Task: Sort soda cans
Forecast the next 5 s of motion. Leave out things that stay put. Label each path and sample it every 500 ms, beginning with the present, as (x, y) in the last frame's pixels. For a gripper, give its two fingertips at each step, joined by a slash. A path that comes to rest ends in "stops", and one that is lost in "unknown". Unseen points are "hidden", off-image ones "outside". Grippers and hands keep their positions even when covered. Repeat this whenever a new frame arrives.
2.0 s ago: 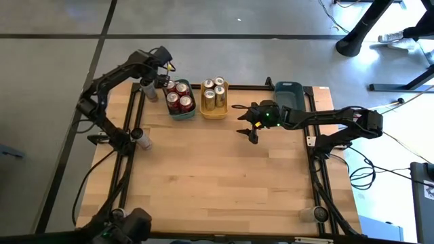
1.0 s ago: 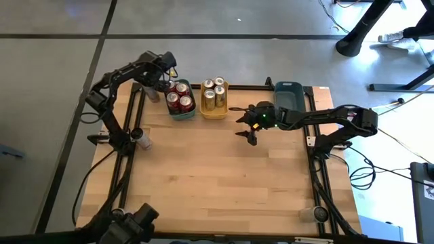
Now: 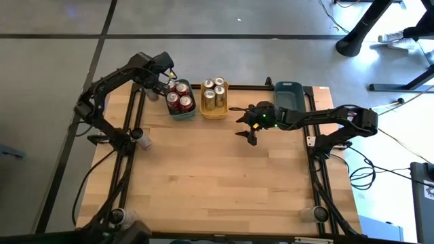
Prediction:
silver can with dark top: (151, 90) (161, 95) (171, 101) (189, 110) (217, 129) (231, 139) (227, 142) stops
robot's left gripper: (142, 83)/(153, 89) (142, 83)/(153, 89) (159, 86)/(170, 93) (179, 94)/(186, 104) (210, 114)/(214, 127) (227, 127)/(230, 140) (225, 129)/(227, 141) (224, 129)/(225, 142) (226, 130)/(227, 142) (225, 128)/(227, 143) (216, 126)/(218, 142)
robot's right gripper: (235, 134)/(236, 122) (245, 129)/(246, 116) (253, 131)/(253, 119) (254, 134)/(253, 122) (252, 148)/(251, 135) (253, 151)/(253, 139) (253, 149)/(253, 136) (252, 148)/(254, 135) (252, 148)/(254, 135) (252, 147)/(254, 135) (238, 144)/(240, 131)

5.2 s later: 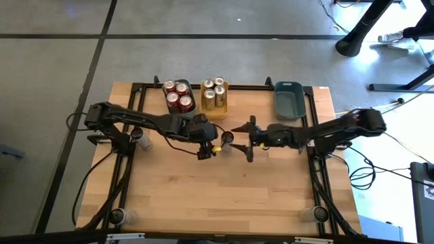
silver can with dark top: (227, 142) (227, 142) (227, 142) (227, 142) (227, 141) (234, 133) (250, 118) hidden hidden hidden (264, 97)
dark teal plastic bin: (290, 100) (290, 100) (290, 100) (290, 100) (290, 100) (290, 100) (290, 100) (290, 100) (287, 101) (282, 102) (274, 103)
robot's right gripper: (229, 144)/(231, 131) (223, 141)/(227, 129) (222, 142)/(226, 130) (221, 143)/(225, 130) (221, 142)/(226, 129) (228, 132)/(233, 122) (257, 101)/(267, 93) (273, 83)/(284, 78) (274, 85)/(285, 82) (274, 90)/(285, 87) (260, 91)/(270, 88)

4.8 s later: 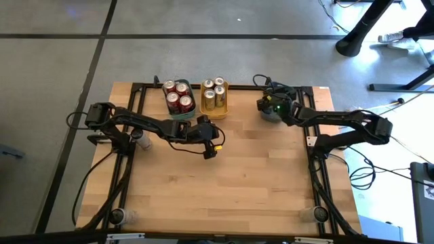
silver can with dark top: (269, 97) (255, 99) (244, 111) (250, 99) (251, 96) stops
dark teal plastic bin: (278, 103) (265, 103) (253, 108) stops
robot's right gripper: (265, 91)/(275, 88) (250, 94)/(259, 90) (236, 110)/(242, 102) (246, 91)/(256, 85) (247, 87)/(256, 82) (245, 90)/(255, 84) (251, 85)/(262, 78) (264, 113)/(272, 102) (270, 139)/(273, 127) (276, 154)/(275, 143) (280, 174)/(275, 161)

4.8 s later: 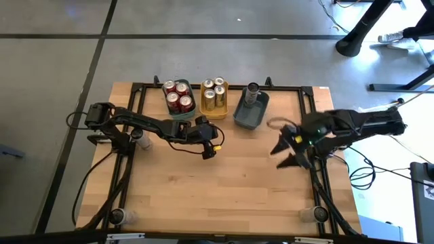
silver can with dark top: (313, 214) (313, 214) (313, 214) (313, 214) hidden hidden hidden hidden hidden (259, 166) (243, 157)
robot's left gripper: (216, 130)/(219, 144) (216, 130)/(219, 144) (217, 130)/(220, 144) (217, 130)/(220, 144) (217, 130)/(220, 144) (216, 130)/(219, 144) (216, 130)/(219, 144) (216, 130)/(219, 144) (218, 130)/(220, 145) (228, 139)/(229, 153) (230, 143)/(230, 154)
robot's right gripper: (277, 166)/(271, 154) (294, 179)/(295, 167) (312, 191)/(320, 179) (315, 211)/(327, 201) (311, 216)/(323, 207) (314, 217)/(326, 207) (315, 220)/(326, 209) (316, 219)/(324, 211) (297, 203)/(304, 194) (268, 171)/(273, 160) (254, 163)/(255, 150)

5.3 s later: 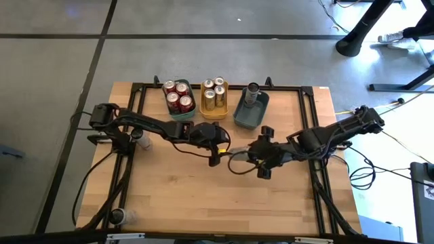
silver can with dark top: (243, 154) (246, 144) hidden hidden hidden (262, 96) stops
robot's left gripper: (230, 144)/(231, 155) (232, 142)/(232, 153) (219, 134)/(220, 146) (219, 134)/(220, 145) (219, 134)/(220, 145) (219, 134)/(220, 145) (219, 134)/(220, 145) (218, 134)/(220, 145) (219, 123)/(223, 138) (190, 132)/(195, 150) (160, 132)/(168, 149)
robot's right gripper: (247, 158)/(249, 145) (242, 146)/(244, 134) (257, 114)/(263, 104) (260, 101)/(267, 93) (260, 98)/(266, 91) (256, 98)/(264, 90) (257, 95)/(267, 85) (262, 97)/(270, 86) (253, 131)/(258, 117) (246, 143)/(250, 129) (243, 142)/(248, 129)

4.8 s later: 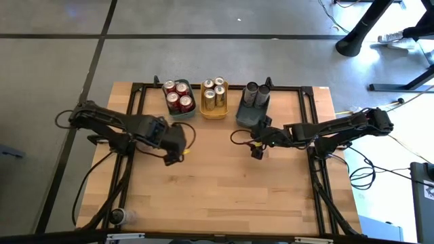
silver can with dark top: (141, 139) hidden (141, 139) (141, 139) (141, 139) (141, 139) (142, 139) (160, 133) (182, 129) (200, 129) (216, 129)
robot's left gripper: (170, 133)/(177, 151) (153, 131)/(163, 147) (147, 126)/(157, 142) (136, 126)/(146, 140) (133, 127)/(143, 141) (133, 130)/(142, 144) (135, 132)/(141, 140) (145, 127)/(151, 135) (177, 122)/(180, 131) (199, 123)/(200, 133) (210, 120)/(211, 131)
robot's right gripper: (244, 142)/(248, 129) (243, 142)/(248, 129) (243, 142)/(247, 129) (242, 142)/(246, 128) (242, 141)/(246, 127) (242, 141)/(246, 127) (241, 143)/(245, 130) (242, 141)/(247, 127) (235, 134)/(236, 129) (227, 132)/(227, 131) (225, 135)/(225, 135)

